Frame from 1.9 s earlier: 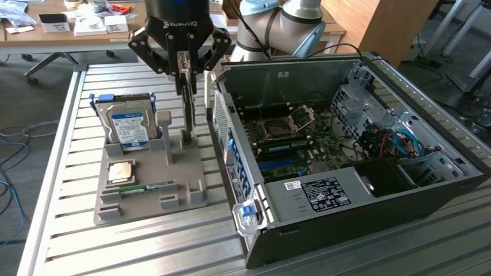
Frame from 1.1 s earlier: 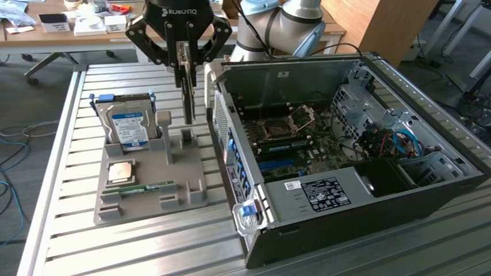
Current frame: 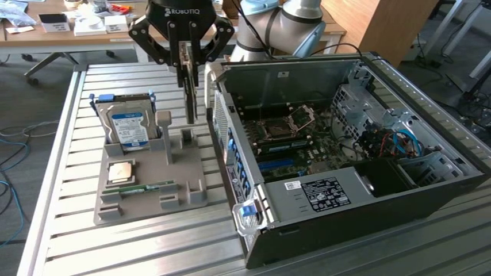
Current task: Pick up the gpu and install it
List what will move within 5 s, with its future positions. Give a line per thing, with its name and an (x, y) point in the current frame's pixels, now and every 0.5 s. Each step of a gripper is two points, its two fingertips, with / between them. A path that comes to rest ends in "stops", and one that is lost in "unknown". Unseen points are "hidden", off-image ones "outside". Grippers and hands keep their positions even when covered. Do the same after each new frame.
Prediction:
graphics card: (189, 85) (194, 84) (199, 83) (206, 82) (212, 81) (219, 80) (227, 79) (237, 79) (246, 78) (255, 77) (265, 76)
gripper: (192, 83)/(181, 84) (197, 83)/(186, 83) (201, 82)/(190, 83) (205, 81)/(194, 82) (212, 80)/(201, 81) (219, 79)/(208, 80) (227, 78)/(217, 79) (236, 77)/(226, 77) (246, 76)/(236, 76) (255, 75)/(246, 75) (264, 74)/(254, 75)

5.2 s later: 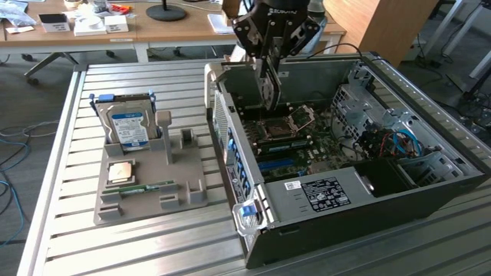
graphics card: (269, 76) (276, 75) (282, 75) (288, 74) (294, 73) (299, 73) (305, 72) (310, 72) (314, 71) (321, 71) (328, 70)
gripper: (268, 74)/(258, 74) (277, 73)/(267, 74) (284, 73)/(274, 73) (290, 72)/(281, 73) (296, 72)/(287, 72) (301, 71)/(292, 72) (307, 71)/(298, 71) (312, 70)/(304, 71) (316, 70)/(308, 71) (321, 70)/(313, 70) (329, 69)/(321, 70)

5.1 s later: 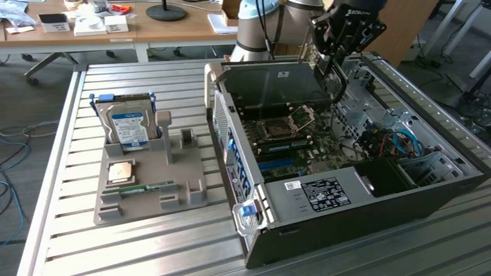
graphics card: (329, 70) (335, 69) (339, 68) (343, 68) (349, 67) (353, 67) (355, 67) (355, 68) (356, 69) stops
gripper: (331, 69)/(323, 70) (337, 69)/(329, 69) (341, 68)/(333, 69) (346, 68)/(338, 68) (353, 68)/(345, 68) (359, 67)/(351, 67) (361, 67)/(354, 67) (362, 67)/(354, 68) (363, 69)/(356, 69) stops

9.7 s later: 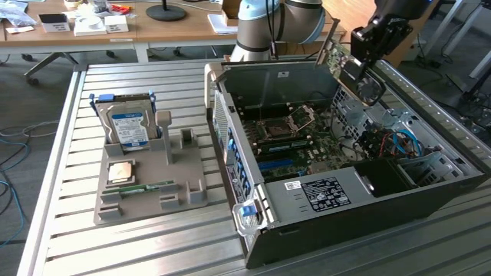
graphics card: (354, 72) (352, 72) (350, 72) (349, 72) (348, 73) (347, 73) stops

